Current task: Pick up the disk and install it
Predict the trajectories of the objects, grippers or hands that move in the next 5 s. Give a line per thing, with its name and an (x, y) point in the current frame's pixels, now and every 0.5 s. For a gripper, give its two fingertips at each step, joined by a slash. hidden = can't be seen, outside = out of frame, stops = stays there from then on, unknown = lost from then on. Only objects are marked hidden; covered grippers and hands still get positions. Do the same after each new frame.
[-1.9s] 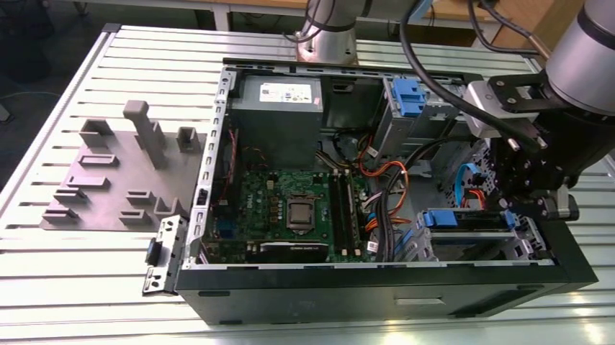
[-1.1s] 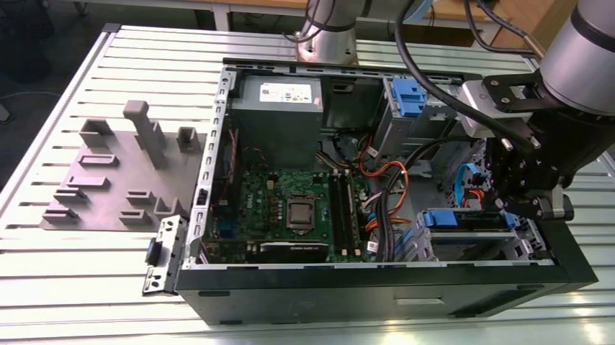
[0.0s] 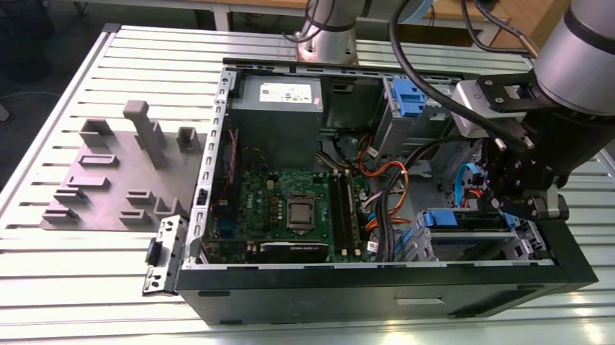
black robot gripper: (480, 207)/(480, 196) (482, 205)/(479, 191) (484, 200)/(477, 186) (484, 195)/(474, 182) (482, 190)/(473, 180) (480, 185)/(473, 176) (477, 183)/(473, 173) stops

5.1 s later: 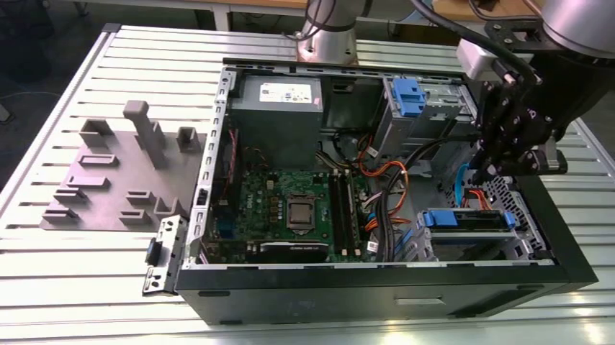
black robot gripper: (475, 183)/(471, 172) (472, 184)/(468, 172) (470, 184)/(467, 173) (470, 185)/(466, 173) (470, 185)/(466, 173) (468, 185)/(464, 173) (467, 185)/(463, 173) (466, 184)/(462, 172) (467, 189)/(463, 178) (467, 195)/(464, 184) (467, 198)/(464, 187)

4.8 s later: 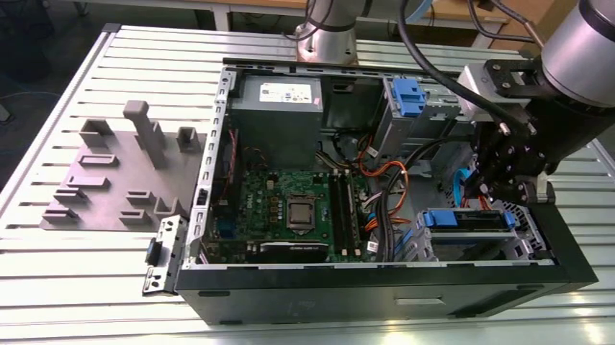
black robot gripper: (467, 196)/(464, 185) (468, 201)/(464, 190) (468, 204)/(465, 194) (469, 208)/(466, 198) (469, 210)/(466, 200) stops

